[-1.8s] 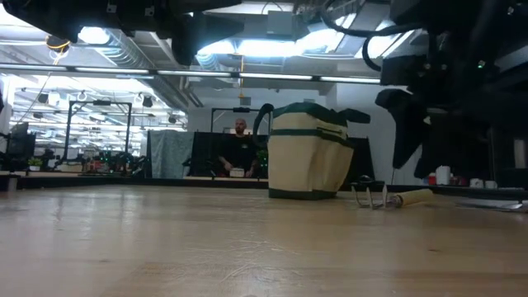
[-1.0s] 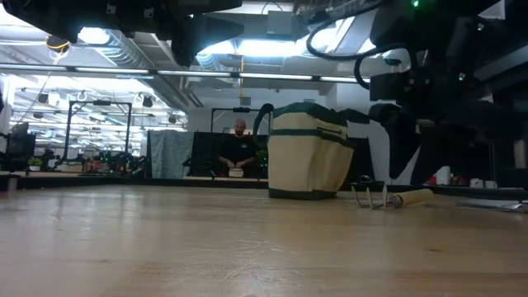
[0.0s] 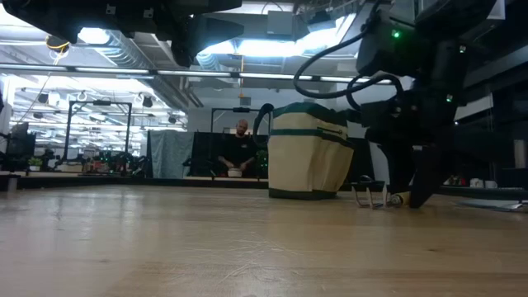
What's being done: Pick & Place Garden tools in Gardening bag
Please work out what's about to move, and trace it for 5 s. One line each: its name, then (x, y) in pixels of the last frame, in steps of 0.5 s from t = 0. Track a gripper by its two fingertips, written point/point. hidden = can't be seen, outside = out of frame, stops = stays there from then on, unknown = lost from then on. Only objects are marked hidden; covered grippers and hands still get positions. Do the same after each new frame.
hand rake with wooden handle: (394, 196) (402, 198) (370, 201) (345, 185) (326, 157) (305, 101) (293, 64) hidden hidden hidden hidden
robot's right gripper: (422, 199)/(404, 192) (408, 195)/(401, 194) (377, 191)/(371, 192) (345, 188)/(337, 190) (323, 134)/(315, 140) (296, 60)/(289, 72) outside/(277, 16) outside outside outside outside

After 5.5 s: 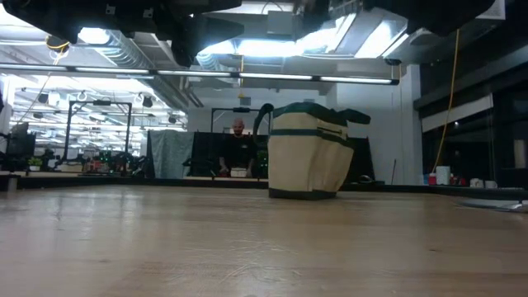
hand rake with wooden handle: hidden hidden hidden (287, 61) (305, 77) (312, 81) (314, 85) hidden hidden hidden hidden
robot's right gripper: outside outside/(271, 3) (273, 20)/(276, 27) (280, 50)/(284, 53) (297, 63)/(301, 66) (312, 72)/(316, 76) (307, 75)/(312, 81) (303, 73)/(313, 87) (292, 59)/(298, 79) (291, 50)/(293, 73) (281, 55)/(284, 77)

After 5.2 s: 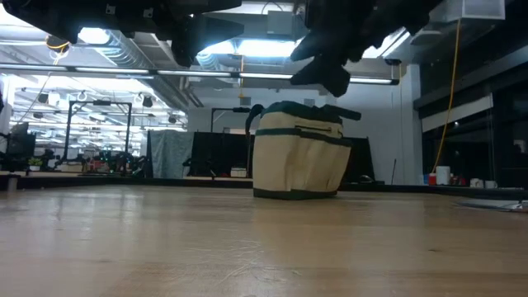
trowel with wooden handle: (516, 205) (516, 205) (516, 205) (516, 205) (516, 205) (516, 205) (516, 205) (513, 205) (512, 205) (509, 205) (481, 194)
robot's right gripper: (295, 45)/(295, 70) (398, 22)/(379, 67) (466, 112)/(462, 129) (490, 135)/(494, 134) outside outside outside outside outside outside outside

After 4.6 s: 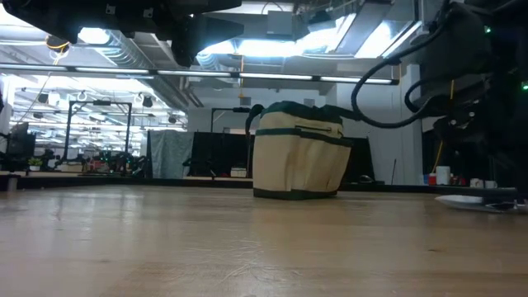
trowel with wooden handle: (508, 205) (474, 191) (439, 178) (384, 121) (379, 87) hidden hidden hidden (269, 2) hidden (286, 9)
robot's right gripper: outside outside (471, 185)/(464, 185) (374, 93)/(367, 102) (370, 55)/(358, 71) outside outside outside outside outside outside

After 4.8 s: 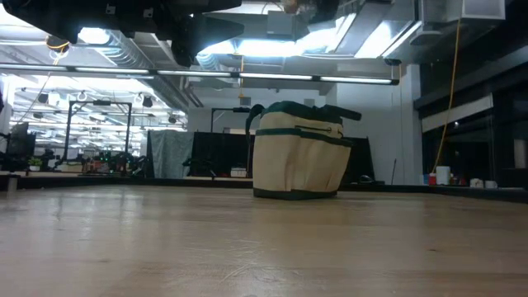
trowel with wooden handle: (289, 2) (282, 19) (285, 51) (287, 72) (292, 87) (296, 98) hidden hidden hidden hidden hidden
robot's right gripper: outside (276, 3)/(279, 12) (278, 39)/(284, 45) (282, 69)/(289, 73) (290, 81)/(296, 85) (294, 92)/(302, 96) (287, 92)/(307, 103) (278, 89)/(297, 105) (275, 51)/(286, 72) (299, 50)/(300, 75) outside/(321, 21)

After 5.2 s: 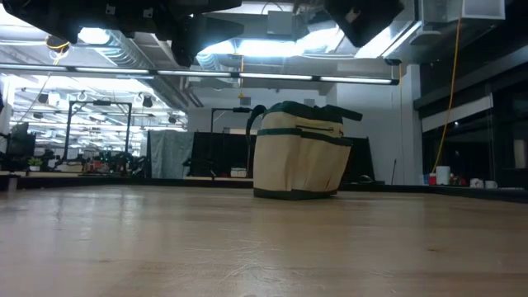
robot's left gripper: (243, 28)/(241, 3) (243, 28)/(241, 3) (243, 28)/(241, 3) (242, 36)/(239, 13) (242, 41)/(238, 19) stops
robot's right gripper: outside outside outside outside outside outside (495, 36)/(438, 54) (493, 56)/(442, 73) (450, 89)/(419, 98) (446, 92)/(417, 100) (446, 92)/(417, 100)

